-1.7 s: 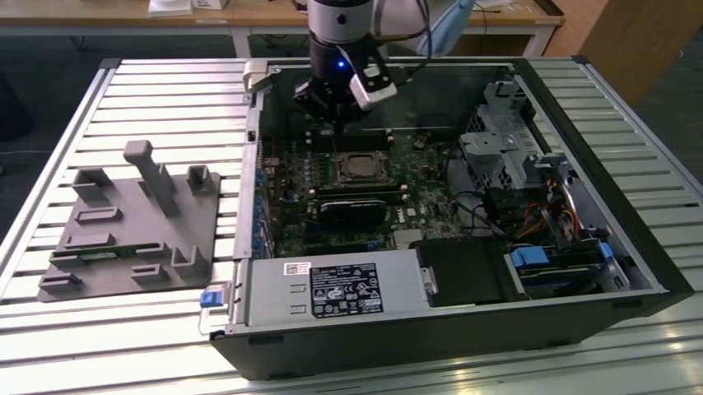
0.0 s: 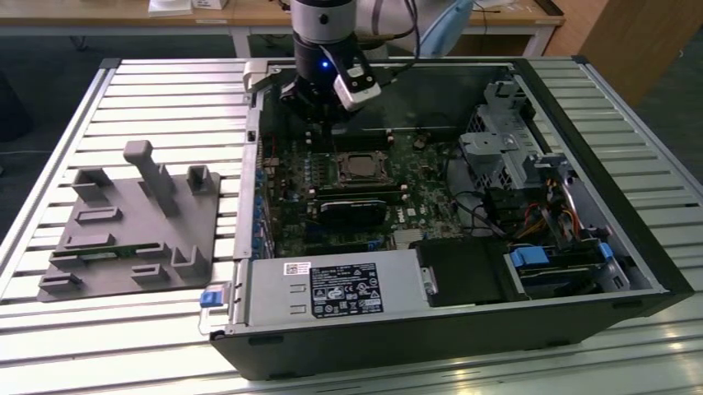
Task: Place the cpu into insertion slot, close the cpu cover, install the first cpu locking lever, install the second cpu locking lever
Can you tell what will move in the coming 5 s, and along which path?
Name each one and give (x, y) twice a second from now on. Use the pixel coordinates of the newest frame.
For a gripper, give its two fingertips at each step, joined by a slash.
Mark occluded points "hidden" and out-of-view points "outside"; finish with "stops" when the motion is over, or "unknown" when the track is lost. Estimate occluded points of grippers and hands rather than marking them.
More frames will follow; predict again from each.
metal cpu locking lever: (334, 143) (334, 143) (334, 143) (334, 143) (334, 142) (334, 141) (334, 140) (337, 139) (347, 142) (356, 145) (356, 145)
gripper: (327, 145)/(327, 145) (326, 143)/(325, 143) (324, 140)/(324, 140) (323, 139)/(323, 139) (324, 138)/(323, 138) (325, 138)/(325, 138) (328, 137)/(327, 137) (332, 137)/(332, 137) (340, 137)/(340, 137) stops

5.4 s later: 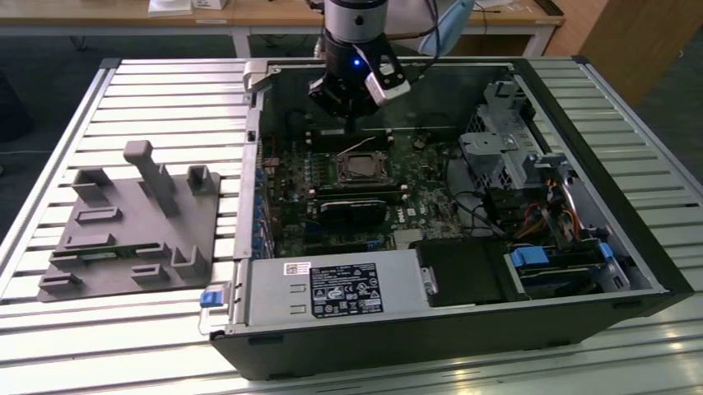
gripper: (349, 137)/(349, 137) (350, 139)/(350, 139) (354, 141)/(353, 141) (355, 141)/(355, 141) (357, 143)/(357, 143) (359, 143)/(359, 143) (359, 143)/(359, 143) (360, 143)/(360, 144) stops

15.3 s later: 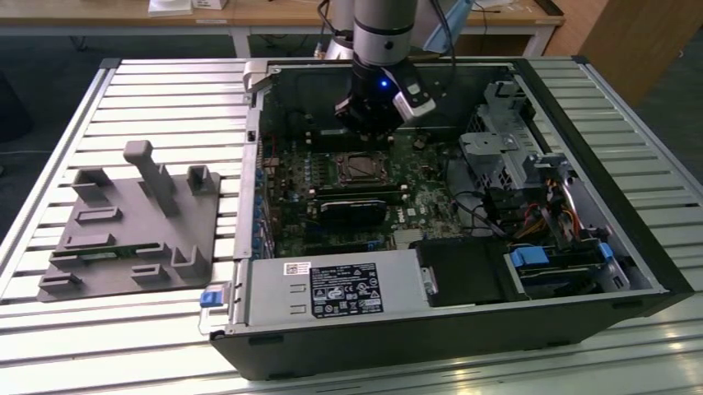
gripper: (370, 154)/(369, 154) (370, 155)/(369, 155) (370, 154)/(370, 154) (371, 148)/(370, 148) (372, 150)/(371, 150) (373, 157)/(373, 157) (372, 160)/(372, 160) (373, 165)/(372, 165) (374, 172)/(374, 172) (374, 171)/(373, 171) (375, 177)/(374, 178)

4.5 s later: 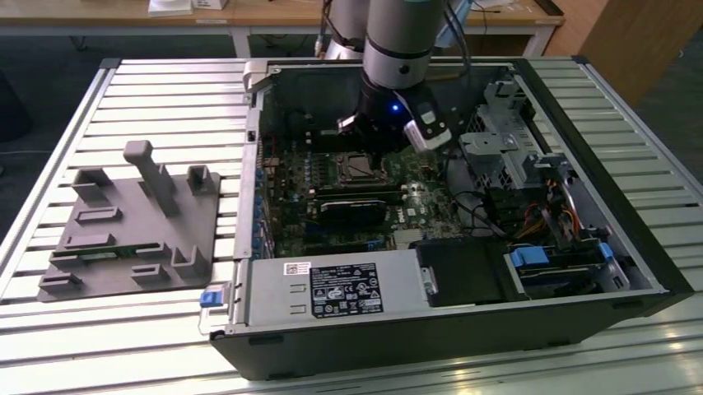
gripper: (374, 171)/(373, 171) (375, 177)/(374, 178) (366, 180)/(365, 180) (361, 180)/(360, 180) (360, 178)/(360, 178) (357, 179)/(357, 179) (357, 180)/(357, 180) (357, 180)/(357, 180) (357, 180)/(357, 180) (354, 181)/(354, 181) (350, 182)/(350, 182)

